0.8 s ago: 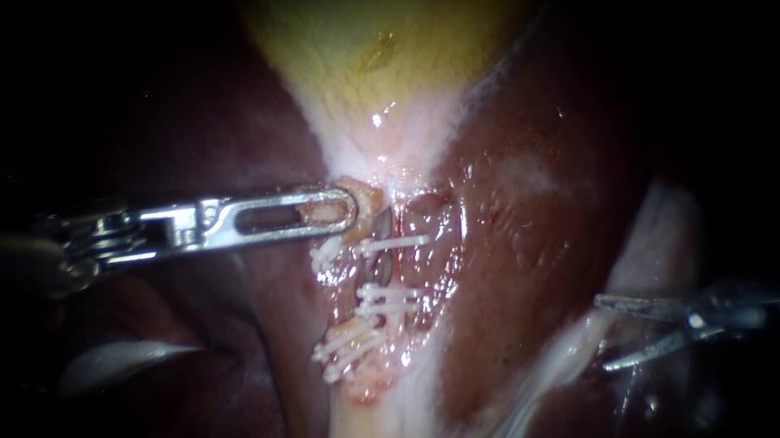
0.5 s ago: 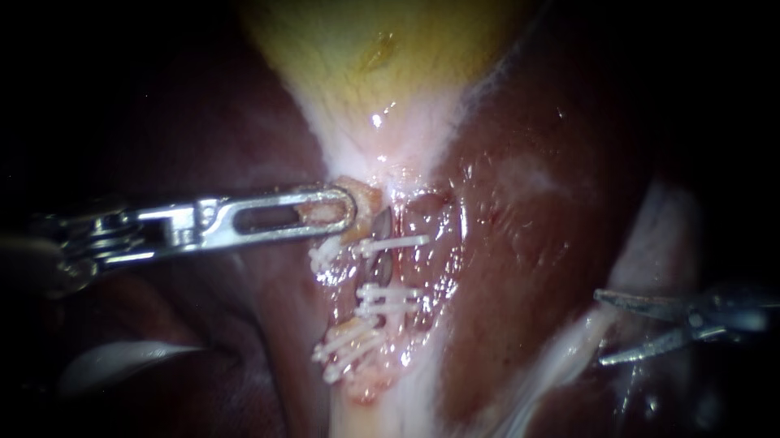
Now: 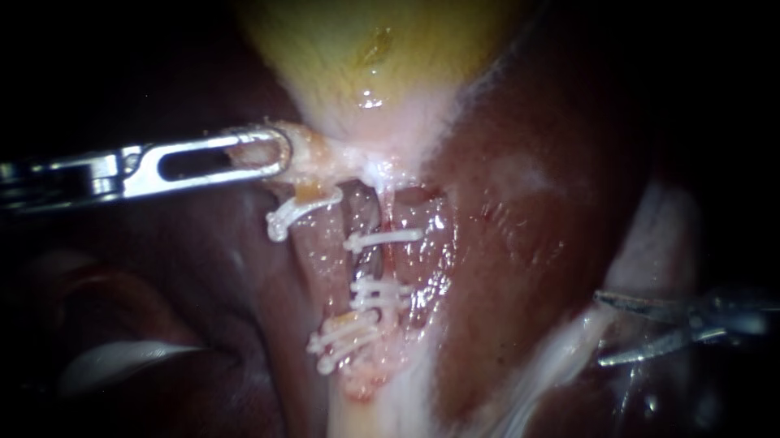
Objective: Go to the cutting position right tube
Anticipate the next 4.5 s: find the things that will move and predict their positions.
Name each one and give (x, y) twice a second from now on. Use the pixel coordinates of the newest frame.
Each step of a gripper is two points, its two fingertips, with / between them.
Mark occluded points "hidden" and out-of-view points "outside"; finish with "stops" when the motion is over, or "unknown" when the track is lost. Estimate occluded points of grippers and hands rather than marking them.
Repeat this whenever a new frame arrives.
thin pink tube with white clips: (388, 258) (380, 252) (384, 255) (386, 256) (386, 257) (386, 257) (385, 258) (382, 261) (369, 259) (357, 257)
left gripper: (291, 148)/(288, 158) (277, 139)/(273, 148) (284, 148)/(280, 158) (289, 154)/(286, 163) (291, 156)/(288, 166) stops
right gripper: (595, 296)/(598, 361) (574, 294)/(576, 360) (489, 263)/(479, 321) (423, 251)/(402, 301) (395, 248)/(371, 292) (394, 252)/(368, 289) (379, 257)/(365, 294) (362, 261)/(361, 300) (329, 261)/(338, 301) (303, 259)/(317, 298)

